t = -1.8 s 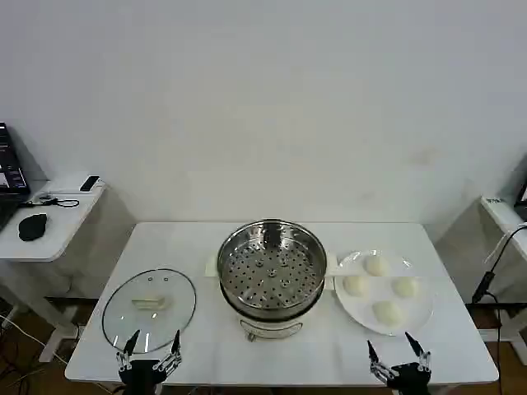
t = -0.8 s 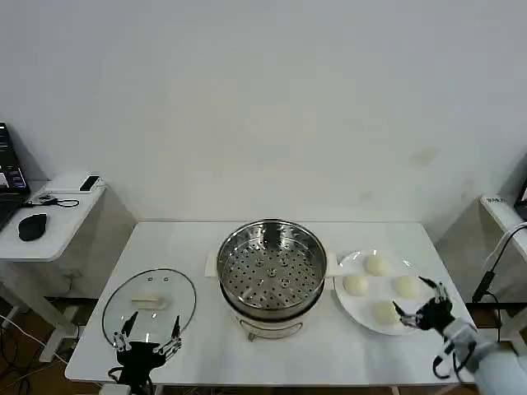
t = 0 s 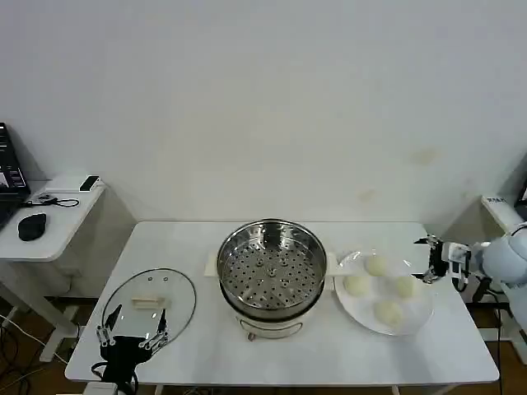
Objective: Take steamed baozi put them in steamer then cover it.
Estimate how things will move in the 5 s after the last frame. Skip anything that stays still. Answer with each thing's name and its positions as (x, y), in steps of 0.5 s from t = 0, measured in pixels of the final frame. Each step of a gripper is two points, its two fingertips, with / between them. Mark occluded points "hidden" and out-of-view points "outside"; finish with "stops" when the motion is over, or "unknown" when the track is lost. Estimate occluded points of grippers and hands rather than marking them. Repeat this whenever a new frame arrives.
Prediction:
white baozi: (377, 265) (377, 265) (377, 265) (377, 265) (375, 264) (380, 252) (357, 216) (302, 214) (278, 238) (275, 240) (272, 243)
robot's left gripper: (127, 302)/(165, 305) (123, 301)/(160, 305) (122, 300)/(159, 303) (119, 298)/(157, 301) (119, 299)/(157, 302) (122, 299)/(159, 303) (121, 295)/(159, 299) (119, 293)/(157, 296) (110, 290)/(148, 293) stops
robot's right gripper: (407, 273)/(408, 246) (387, 275)/(384, 251) (380, 277)/(375, 254) (377, 278)/(373, 259) (377, 275)/(373, 258) (381, 261)/(377, 242) (350, 225)/(344, 204) (299, 233)/(287, 213) (283, 252)/(266, 238) (275, 255)/(257, 244) (278, 253)/(256, 240)

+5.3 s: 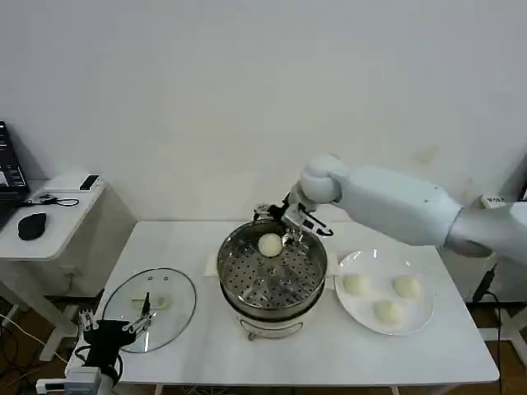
white baozi: (356, 285) (356, 285) (356, 285) (356, 285) (355, 284) (353, 283) (343, 275) (320, 257) (296, 239) (272, 239) (246, 263)
robot's left gripper: (110, 287)/(149, 290) (107, 276)/(146, 280) (105, 273)/(144, 277) (99, 271)/(138, 276) (90, 272)/(129, 277) (87, 274)/(127, 278) (88, 275)/(128, 278) (91, 269)/(131, 274) (91, 266)/(131, 270) (86, 263)/(127, 267) (86, 264)/(126, 267)
robot's right gripper: (279, 245)/(257, 228) (329, 242)/(312, 218) (372, 286)/(360, 259) (374, 298)/(366, 273) (360, 297)/(353, 273) (352, 296)/(347, 277) (358, 290)/(352, 271) (360, 254)/(355, 233) (307, 235)/(303, 212) (261, 258)/(259, 236) (241, 280)/(238, 258)

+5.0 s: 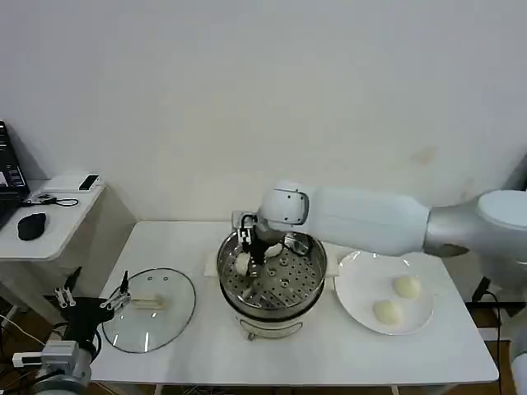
white baozi: (388, 312) (388, 312) (388, 312) (388, 312) (388, 312) (388, 312) (388, 312) (386, 309) (395, 301) (386, 268) (350, 226)
robot's left gripper: (86, 264)/(126, 267) (90, 266)/(130, 269) (96, 265)/(136, 269) (100, 264)/(139, 269) (107, 268)/(145, 273) (110, 270)/(148, 276) (107, 271)/(145, 276) (105, 272)/(143, 277) (105, 271)/(143, 276) (105, 268)/(143, 273) (104, 266)/(142, 271)
robot's right gripper: (241, 280)/(238, 258) (237, 286)/(234, 259) (262, 265)/(258, 237) (336, 263)/(332, 235) (390, 301)/(384, 272) (400, 325)/(393, 297) (390, 328)/(383, 301) (384, 324)/(379, 302) (391, 317)/(386, 296) (383, 282)/(380, 262) (341, 233)/(337, 212)

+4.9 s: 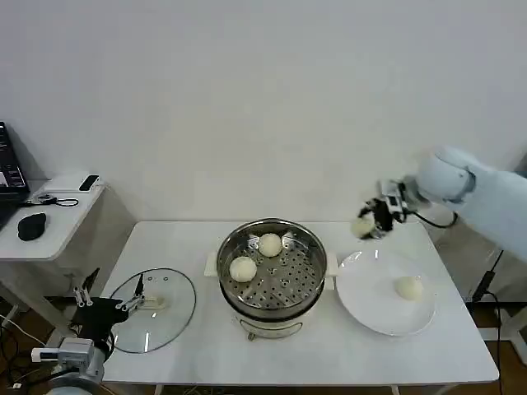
white baozi: (363, 226) (298, 226) (276, 264) (271, 281) (272, 289) stops
robot's left gripper: (104, 265)/(142, 270) (96, 267)/(136, 271) (80, 268)/(122, 271) (72, 267)/(115, 268) (75, 267)/(118, 268) (78, 263)/(120, 265) (92, 258)/(133, 262) (108, 259)/(146, 264) (111, 262)/(148, 268) (107, 264)/(145, 269) (104, 266)/(142, 270)
robot's right gripper: (353, 237)/(350, 216) (293, 246)/(284, 225) (278, 283)/(263, 265) (275, 302)/(256, 286) (280, 303)/(256, 283) (285, 275)/(264, 252) (336, 258)/(323, 231) (402, 280)/(394, 253) (424, 297)/(419, 271) (418, 300)/(414, 275) (412, 302)/(409, 280)

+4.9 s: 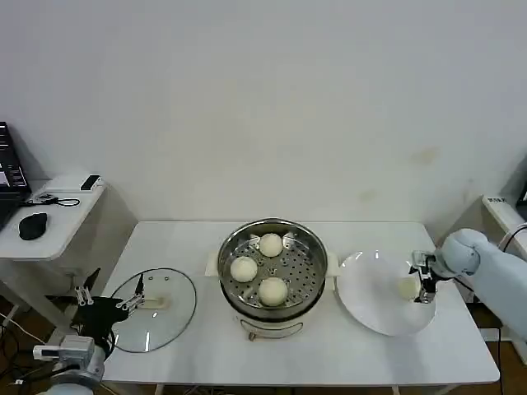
white baozi: (409, 288) (407, 273) (404, 257) (385, 248) (340, 250) (296, 251) (297, 255) (298, 260) stops
robot's left gripper: (105, 265)/(142, 270) (102, 264)/(140, 269) (104, 264)/(142, 269) (112, 262)/(149, 268) (111, 262)/(149, 267) (111, 263)/(149, 267) (110, 263)/(147, 267) (106, 262)/(144, 267) (106, 262)/(144, 267) (110, 263)/(148, 270) (123, 270)/(150, 285)
robot's right gripper: (411, 302)/(408, 278) (410, 300)/(407, 281) (416, 288)/(413, 269) (372, 243)/(371, 222) (304, 243)/(303, 220) (295, 267)/(295, 244) (299, 273)/(299, 251) (295, 269)/(297, 242) (278, 241)/(286, 213) (289, 205)/(312, 183) (387, 224)/(421, 217)

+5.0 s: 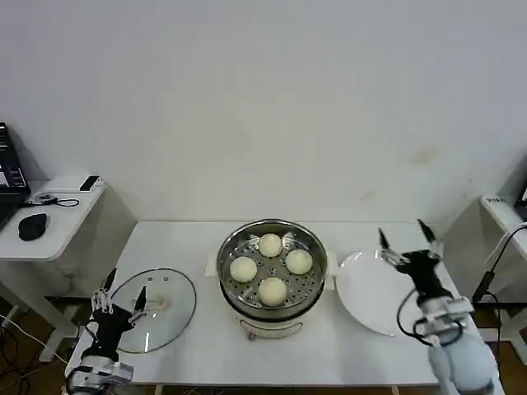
glass lid with cream handle: (149, 310) (149, 310) (149, 310) (149, 310) (148, 308) (142, 302) (147, 290) (160, 275) (174, 260) (221, 258) (254, 256)
robot's left gripper: (123, 270)/(150, 285) (133, 295)/(145, 313) (143, 295)/(150, 312) (146, 283)/(152, 300) (150, 287)/(150, 287) (147, 282)/(147, 282) (132, 272)/(132, 272) (129, 241)/(129, 241) (172, 235)/(172, 235) (223, 230)/(223, 230) (260, 231)/(260, 231)
robot's right gripper: (387, 224)/(421, 217) (443, 239)/(484, 240) (443, 253)/(484, 257) (434, 261)/(473, 265) (423, 266)/(462, 269) (422, 268)/(460, 270) (421, 270)/(460, 270) (423, 273)/(462, 272) (426, 280)/(466, 278) (421, 285)/(460, 284) (414, 289)/(452, 287)

